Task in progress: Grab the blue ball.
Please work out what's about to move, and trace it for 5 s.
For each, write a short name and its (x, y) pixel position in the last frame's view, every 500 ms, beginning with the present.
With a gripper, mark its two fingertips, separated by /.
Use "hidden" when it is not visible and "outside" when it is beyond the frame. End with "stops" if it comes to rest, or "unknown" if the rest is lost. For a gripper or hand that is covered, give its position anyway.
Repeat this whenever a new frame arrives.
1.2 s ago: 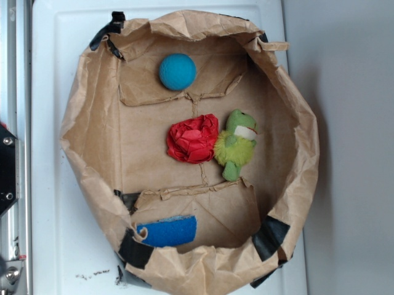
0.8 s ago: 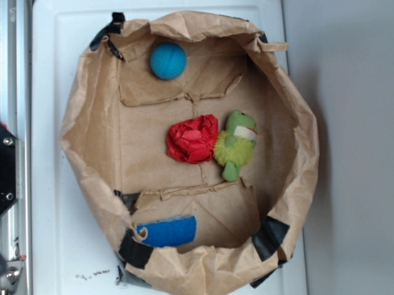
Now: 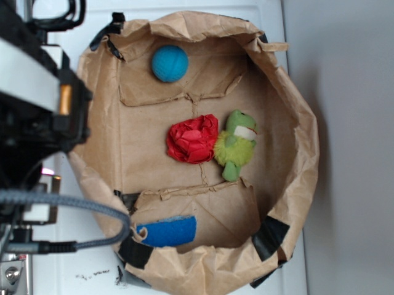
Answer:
black robot gripper: (55, 69)/(52, 171) (119, 80)/(100, 174) (191, 74)/(161, 143) (213, 72)/(183, 126) (205, 69)/(173, 117) (195, 64)/(159, 108) (188, 59)/(149, 98) (183, 53)/(147, 88) (186, 52)/(152, 84) (191, 55)/(158, 84) (195, 58)/(165, 85)

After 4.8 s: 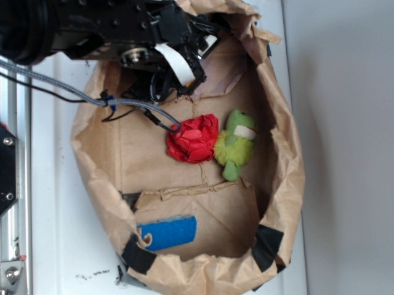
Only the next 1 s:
black robot gripper: (195, 57)/(163, 85) (195, 61)/(169, 86) (193, 62)/(171, 88)

